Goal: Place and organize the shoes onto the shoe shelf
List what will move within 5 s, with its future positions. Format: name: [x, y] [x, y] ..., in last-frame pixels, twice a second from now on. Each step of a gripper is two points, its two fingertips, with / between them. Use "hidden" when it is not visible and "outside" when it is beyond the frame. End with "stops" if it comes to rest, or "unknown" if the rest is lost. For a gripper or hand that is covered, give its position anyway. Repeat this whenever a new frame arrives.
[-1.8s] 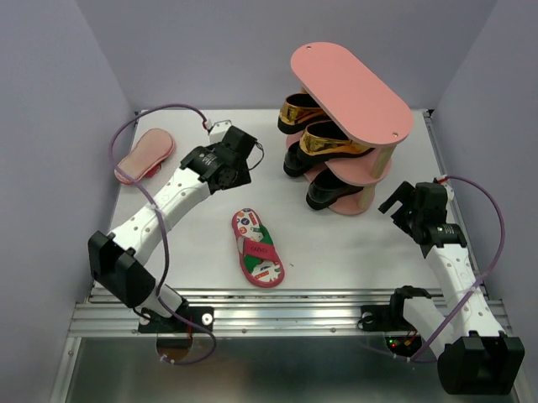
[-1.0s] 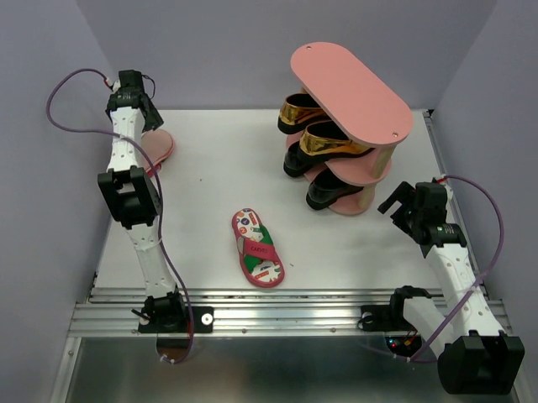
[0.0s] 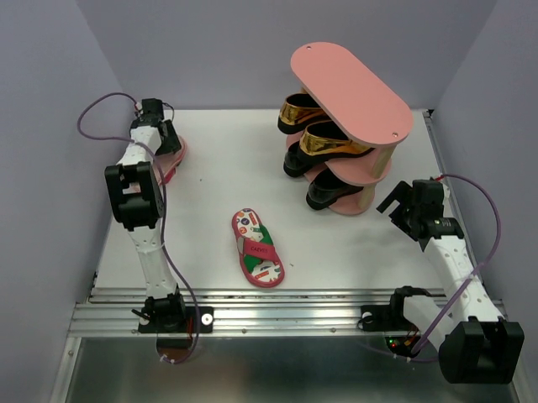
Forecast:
pink patterned flip-flop: [160, 165] [192, 175] [192, 174] [196, 174] [220, 173] [261, 179] [268, 186] [269, 187] [268, 187] [258, 177] [236, 150]
robot's left gripper: [155, 160]/[175, 154] [186, 168]/[206, 164] [168, 172]/[192, 164] [183, 174]/[192, 171] [199, 167]/[199, 167] [254, 172]/[254, 172] [278, 167]/[278, 167] [253, 172]/[274, 169] [252, 193]/[274, 189] [256, 185]/[264, 184] [227, 153]/[237, 151]

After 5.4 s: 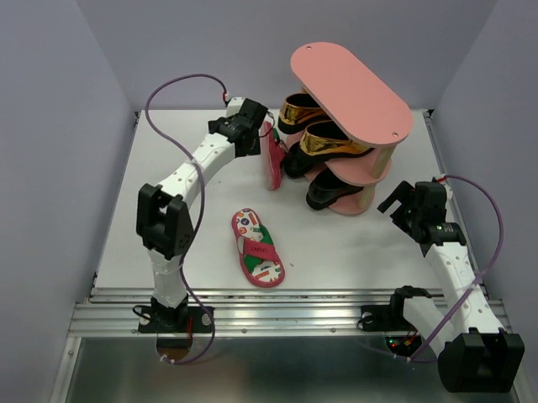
pink patterned flip-flop: [272, 155] [272, 155] [272, 155] [272, 155] [269, 156] [250, 162] [250, 162] [249, 162] [243, 165] stops
robot's left gripper: [218, 153]/[245, 151] [225, 205]/[251, 204] [234, 218]/[258, 217] [258, 176]/[278, 168] [248, 180]/[266, 169] [220, 184]/[238, 173] [248, 176]/[266, 170] [231, 184]/[250, 179] [225, 177]/[247, 173] [242, 169]/[260, 167] [246, 167]/[258, 166]

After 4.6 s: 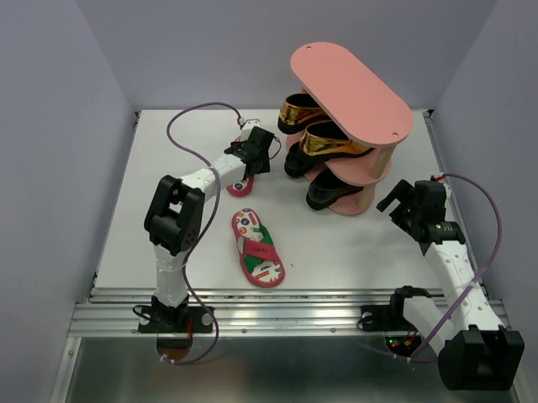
pink patterned flip-flop: [242, 165] [242, 165] [229, 169] [217, 152] [229, 85] [290, 60] [308, 71] [314, 71] [331, 74] [334, 79] [334, 79]
robot's left gripper: [242, 168]/[260, 167] [246, 166]/[258, 165] [237, 166]/[237, 166] [214, 153]/[214, 153] [219, 83]/[219, 83] [286, 59]/[286, 59] [309, 70]/[309, 70] [321, 73]/[321, 73] [336, 77]/[336, 77] [333, 56]/[346, 77] [289, 32]/[320, 48]

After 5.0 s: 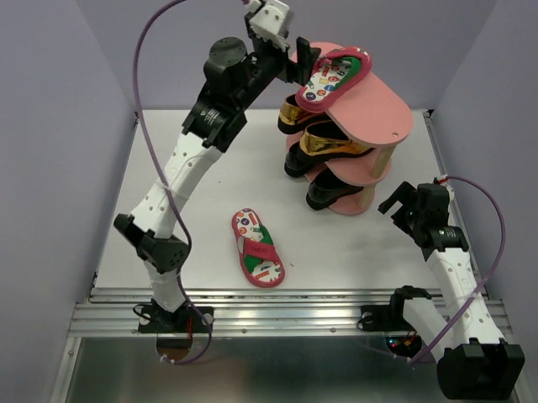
pink patterned flip-flop: [334, 79] [334, 79] [334, 79] [334, 78] [335, 78] [335, 78] [335, 78] [337, 74] [334, 68] stops
robot's left gripper: [289, 32]/[320, 48] [261, 73]/[287, 64] [280, 103]/[298, 89] [284, 109]/[297, 95] [287, 100]/[301, 85] [299, 109]/[312, 94] [306, 103]/[316, 91] [305, 88]/[312, 80] [293, 78]/[299, 71] [288, 84]/[298, 70] [269, 88]/[286, 74]

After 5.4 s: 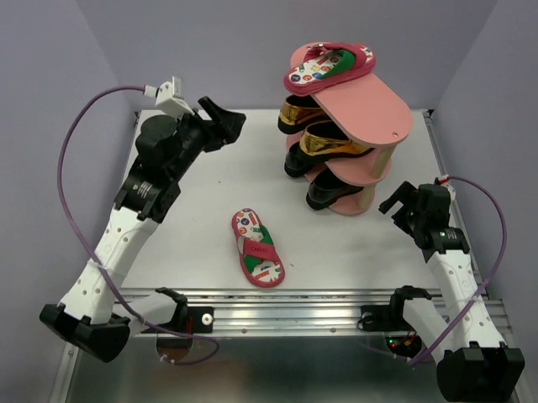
pink patterned flip-flop: [258, 248] [259, 249] [259, 250] [255, 235] [230, 205] [231, 205] [235, 217] [238, 220] [240, 219] [238, 213] [227, 208]
robot's left gripper: [224, 122]/[245, 115] [247, 202]/[269, 205] [268, 233]/[281, 240] [262, 214]/[262, 214] [211, 185]/[232, 174] [211, 184]/[237, 179] [240, 204]/[261, 199] [244, 205]/[265, 197] [237, 208]/[258, 203] [245, 200]/[245, 200] [220, 190]/[237, 175]

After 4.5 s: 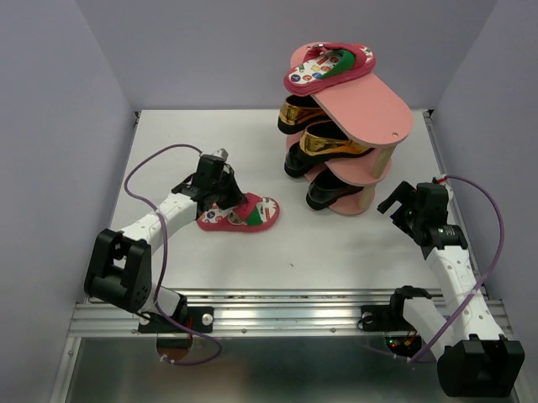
pink patterned flip-flop: [238, 213] [227, 208] [220, 205] [236, 210] [243, 214] [244, 215] [244, 215] [243, 215] [242, 167] [290, 129] [332, 101]
robot's left gripper: [245, 200]/[245, 200] [220, 190]/[237, 175] [209, 196]/[232, 189] [248, 204]/[248, 204] [252, 208]/[272, 208] [247, 208]/[267, 208] [247, 215]/[266, 216] [254, 214]/[254, 214] [250, 165]/[251, 165] [277, 102]/[279, 102] [343, 102]/[345, 103]

